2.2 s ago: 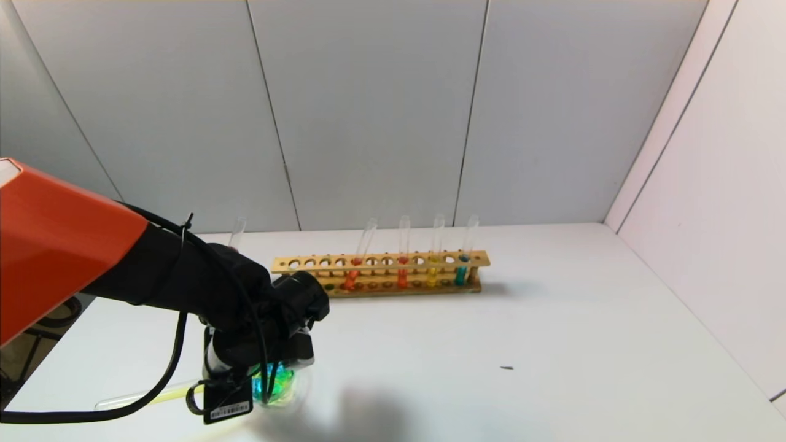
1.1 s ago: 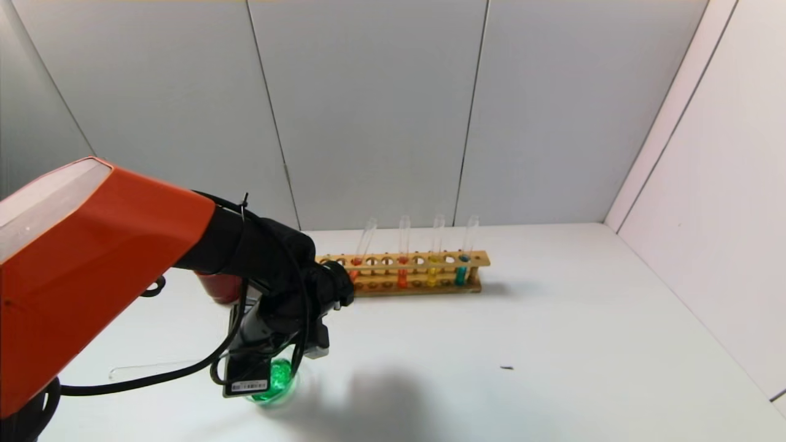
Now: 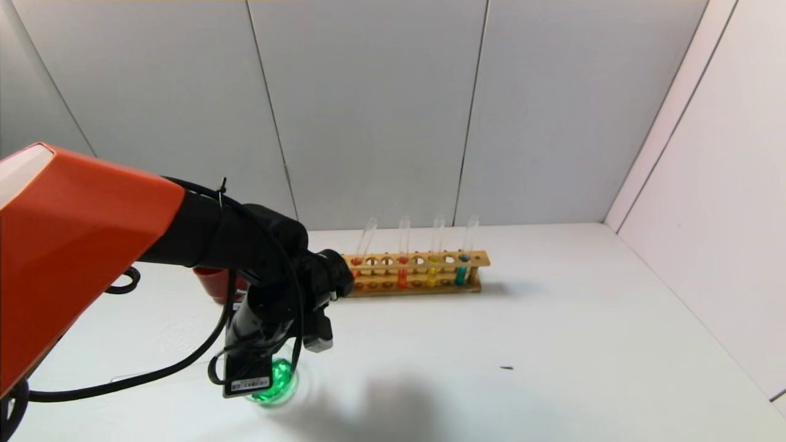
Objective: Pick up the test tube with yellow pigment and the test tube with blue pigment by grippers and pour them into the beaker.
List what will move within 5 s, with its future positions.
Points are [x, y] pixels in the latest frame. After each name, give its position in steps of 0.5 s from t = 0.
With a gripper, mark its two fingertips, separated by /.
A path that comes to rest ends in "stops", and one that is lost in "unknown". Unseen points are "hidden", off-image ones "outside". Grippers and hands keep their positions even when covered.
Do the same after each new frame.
glass test tube with yellow pigment: [194, 370] [184, 373] [183, 378] [186, 379] [195, 378] [191, 366] [186, 339] [182, 290] [184, 244] [213, 222] [222, 223]
robot's left gripper: [238, 362]/[237, 373] [226, 367]/[226, 378] [227, 371]/[226, 382] [228, 372]/[228, 383] [237, 375]/[237, 385] [233, 356]/[233, 367] [230, 305]/[235, 315] [199, 259]/[207, 266] [207, 207]/[215, 212] [228, 183]/[236, 185] [227, 191]/[234, 193]

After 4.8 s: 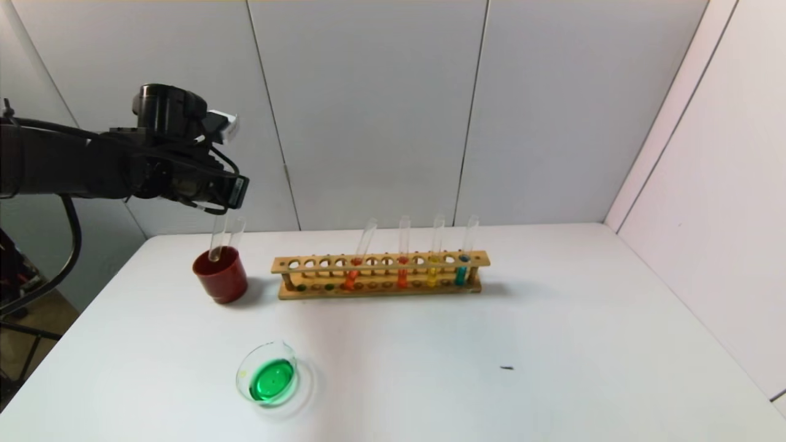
glass test tube with yellow pigment: [221, 219] [223, 230] [223, 246] [223, 252] stops
robot's left gripper: [229, 189]/[237, 191] [229, 199]/[237, 201] [229, 209]/[237, 211] [216, 206]/[242, 212] [186, 187]/[241, 199] [114, 175]/[186, 189] outside/[63, 257] outside outside outside outside

